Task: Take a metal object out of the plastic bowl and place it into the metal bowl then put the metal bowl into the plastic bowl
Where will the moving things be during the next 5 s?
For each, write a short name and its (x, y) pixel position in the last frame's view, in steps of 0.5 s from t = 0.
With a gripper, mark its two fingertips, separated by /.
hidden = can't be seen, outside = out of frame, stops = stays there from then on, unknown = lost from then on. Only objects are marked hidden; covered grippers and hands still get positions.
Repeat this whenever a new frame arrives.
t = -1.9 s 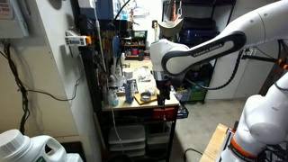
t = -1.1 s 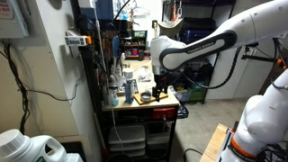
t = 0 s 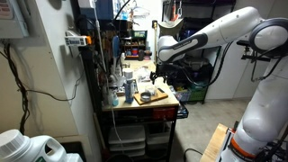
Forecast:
small metal object: (151, 91) (151, 91) (151, 91) (151, 91) (151, 91) (151, 90) (149, 86) (149, 86) (148, 91) (147, 94) (146, 95)
gripper: (164, 83)/(154, 84) (159, 85)/(153, 84) (156, 86)/(150, 86) (155, 89)/(149, 88) (153, 91)/(148, 90) (152, 92)/(149, 92) (150, 88)/(149, 88) (150, 83)/(148, 83) (150, 90)/(148, 91) (149, 95)/(147, 95) (147, 95)/(146, 95)

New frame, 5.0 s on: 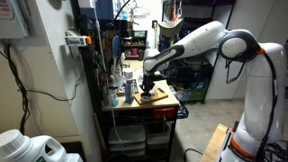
metal bowl: (145, 96) (145, 96) (145, 96) (147, 94) (148, 91) (150, 89) (153, 83) (155, 82) (153, 85) (151, 88) (151, 90)
gripper: (147, 95)/(146, 95) (149, 93)/(146, 93) (152, 95)/(148, 96) (153, 97)/(151, 97) (153, 96)/(152, 96) (156, 87)/(156, 87) (163, 78)/(163, 78) (158, 83)/(158, 83) (156, 85)/(155, 85) (158, 82)/(151, 82) (163, 75)/(153, 74)

